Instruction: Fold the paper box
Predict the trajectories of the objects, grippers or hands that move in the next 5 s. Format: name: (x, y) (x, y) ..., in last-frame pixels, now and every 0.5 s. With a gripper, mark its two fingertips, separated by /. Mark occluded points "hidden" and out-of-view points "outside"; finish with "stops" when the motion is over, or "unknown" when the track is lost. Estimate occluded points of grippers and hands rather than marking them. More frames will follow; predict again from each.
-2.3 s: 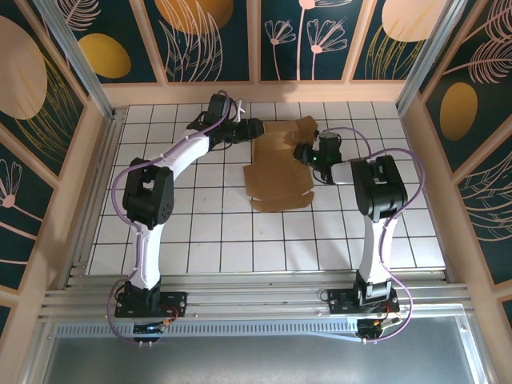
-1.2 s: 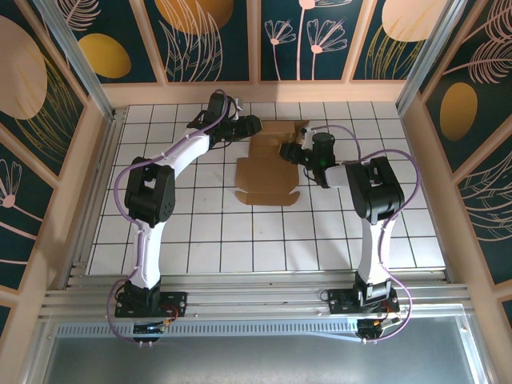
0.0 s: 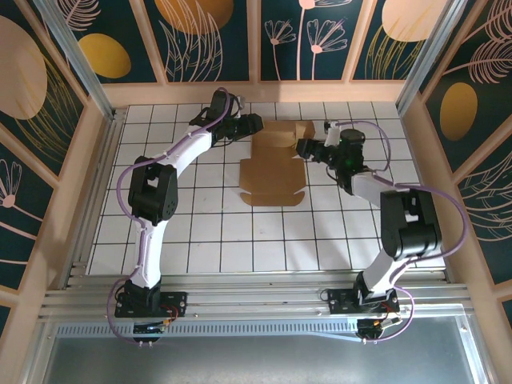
robot's left gripper: (250, 130)/(261, 126) (249, 130)/(261, 125) (249, 131)/(261, 125) (249, 130)/(261, 125) (243, 129)/(259, 124) (229, 127)/(245, 122) (285, 169)/(292, 168) (281, 178)/(288, 178) (281, 180)/(286, 180) (281, 180)/(286, 179) (285, 178)/(291, 178)
robot's right gripper: (298, 141)/(313, 142) (310, 135)/(326, 135) (308, 137)/(314, 136) (308, 141)/(310, 141) (307, 141)/(308, 141) (306, 142)/(307, 141) (306, 142)/(307, 142) (305, 143)/(307, 142) stops

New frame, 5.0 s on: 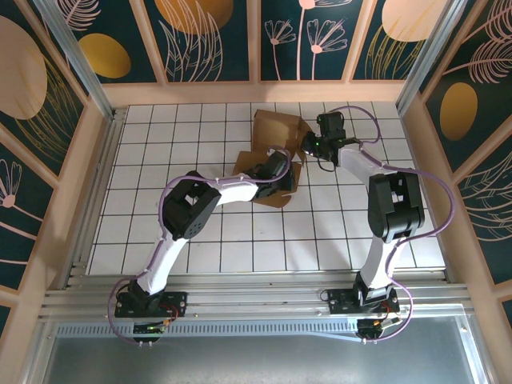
brown cardboard box: (271, 158) (273, 158) (275, 158) (274, 160) (269, 161) (266, 160) (265, 157) stops
robot's left gripper: (284, 178)/(291, 178) (291, 178)/(294, 178) (290, 178)/(292, 178) (291, 177)/(293, 177) (281, 181)/(290, 181) (269, 169)/(279, 169) (287, 185)/(287, 185) stops
robot's right gripper: (304, 145)/(307, 146) (305, 144)/(308, 146) (306, 141)/(309, 142) (302, 149)/(305, 151) (302, 149)/(305, 151) (302, 149)/(305, 151) (301, 149)/(305, 151) (299, 148)/(302, 150) (294, 151)/(297, 153) (294, 146)/(297, 148) (290, 152)/(293, 154)

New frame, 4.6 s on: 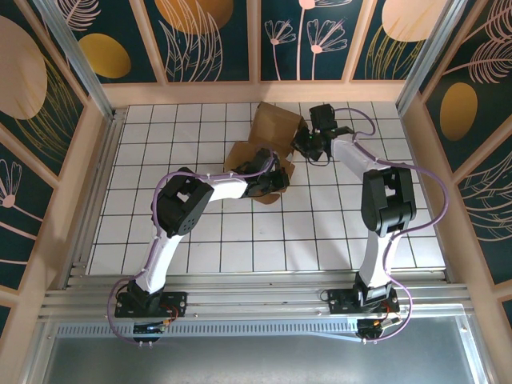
brown cardboard box: (266, 153) (262, 155) (261, 155) (261, 155) (262, 155) (260, 156) (259, 156) (258, 155) (255, 154) stops
robot's left gripper: (286, 181)/(286, 181) (287, 181)/(287, 181) (287, 180)/(287, 180) (288, 180)/(288, 180) (288, 180)/(288, 180) (288, 179)/(288, 179) (288, 178)/(288, 178) (288, 177)/(288, 177) (283, 178)/(292, 175) (275, 162)/(289, 162) (207, 146)/(218, 139)
robot's right gripper: (294, 146)/(297, 149) (288, 153)/(291, 155) (286, 156)/(288, 158) (308, 130)/(324, 132) (304, 136)/(309, 137) (297, 137)/(297, 137) (296, 137)/(296, 137) (286, 142)/(287, 142) (289, 144)/(289, 144) stops

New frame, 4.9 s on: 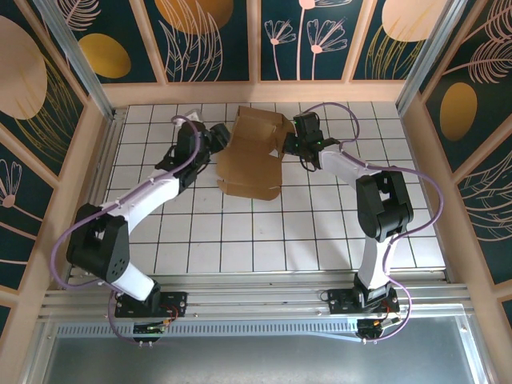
brown cardboard box: (254, 153) (254, 153) (256, 152) (259, 153) (267, 151) (270, 151) (270, 151) (269, 150) (265, 149) stops
robot's left gripper: (213, 135)/(225, 129) (214, 174)/(226, 168) (229, 171)/(229, 171) (232, 171)/(233, 171) (242, 172)/(244, 171) (241, 173)/(244, 172) (241, 173)/(243, 172) (241, 172)/(243, 171) (241, 172)/(243, 171) (231, 169)/(245, 164) (215, 127)/(229, 119)
robot's right gripper: (291, 143)/(292, 143) (291, 143)/(291, 143) (288, 137)/(288, 137) (281, 143)/(281, 143) (273, 148)/(273, 148) (293, 129)/(296, 130) (320, 113)/(321, 114) (297, 122)/(298, 122) (289, 136)/(290, 137) stops

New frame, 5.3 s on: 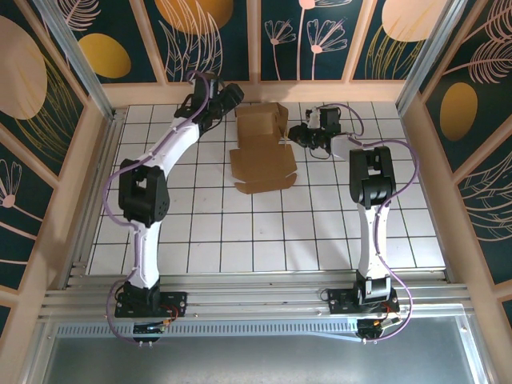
robot's left gripper: (224, 103)/(237, 93) (228, 118)/(238, 110) (231, 116)/(239, 110) stops
robot's right gripper: (287, 135)/(288, 136) (286, 135)/(288, 136) (297, 121)/(300, 123) (299, 104)/(302, 105) (280, 128)/(283, 130) (278, 127)/(282, 130) (279, 126)/(288, 127) (270, 121)/(279, 120) (268, 118)/(276, 115) (268, 119)/(274, 117) (272, 116)/(273, 115)

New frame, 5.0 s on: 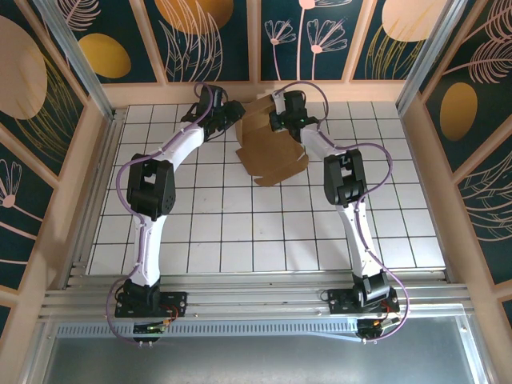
brown cardboard box: (270, 142) (268, 143) (279, 149) (327, 166) (322, 167) (317, 167) (316, 167) (313, 165) (283, 150) stops
robot's left gripper: (234, 117)/(241, 111) (235, 118)/(243, 111) (224, 108)/(240, 97) (193, 107)/(214, 106) (200, 126)/(220, 126) (214, 129)/(231, 129) (261, 152)/(275, 160) (258, 159)/(272, 167) (243, 155)/(261, 159) (232, 125)/(248, 123) (242, 137)/(255, 135)
robot's right gripper: (272, 116)/(273, 115) (271, 116)/(274, 115) (276, 121)/(277, 121) (304, 153)/(304, 152) (286, 181)/(282, 176) (285, 166)/(284, 150) (334, 176)/(349, 186) (317, 195)/(321, 198) (303, 169)/(308, 169) (321, 120)/(339, 123) (310, 131)/(318, 132)

